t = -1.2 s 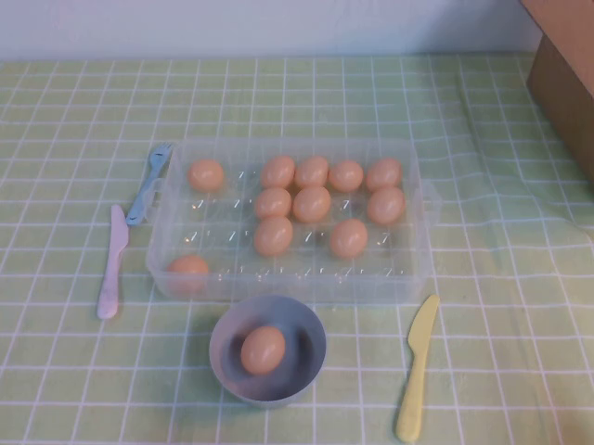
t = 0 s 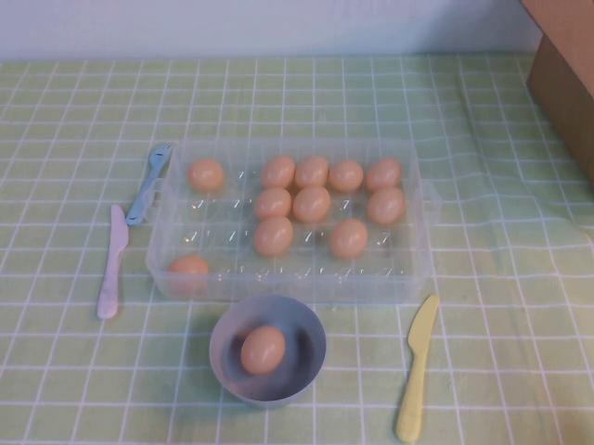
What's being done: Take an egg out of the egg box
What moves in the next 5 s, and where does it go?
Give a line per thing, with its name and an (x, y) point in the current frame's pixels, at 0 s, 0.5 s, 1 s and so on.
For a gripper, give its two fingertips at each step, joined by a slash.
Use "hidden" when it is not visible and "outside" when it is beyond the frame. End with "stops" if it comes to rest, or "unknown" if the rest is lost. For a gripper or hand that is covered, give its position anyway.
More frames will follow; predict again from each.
robot's right gripper: outside outside outside outside outside (487, 317)/(487, 317) (365, 237)/(365, 237) (327, 226)/(372, 228) (325, 231)/(371, 237) (329, 234)/(373, 238) (332, 232)/(365, 234)

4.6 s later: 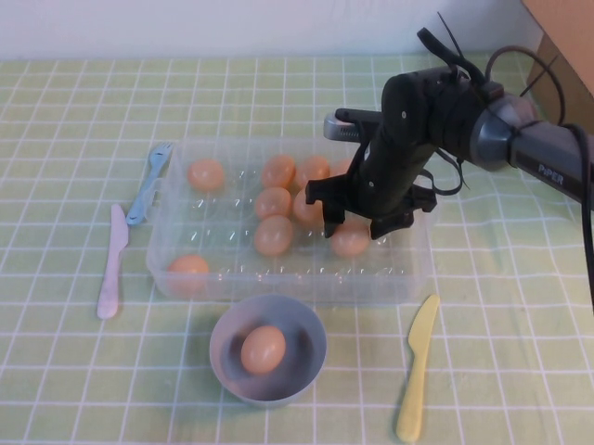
brown egg: (350, 237) (352, 226) (342, 219) (316, 282) (297, 347) (298, 350) (298, 350) (297, 348) stops
brown egg: (263, 350) (263, 350) (263, 350) (263, 350) (260, 349) (249, 345) (245, 343) stops
robot's right gripper: (330, 231)/(369, 234) (332, 232)/(365, 234) (316, 205)/(351, 196) (274, 319)/(303, 295) (272, 351)/(300, 328) (276, 355)/(306, 327) (273, 342)/(304, 313) (339, 350)/(340, 350) (460, 406)/(461, 405) (520, 409)/(520, 409) outside

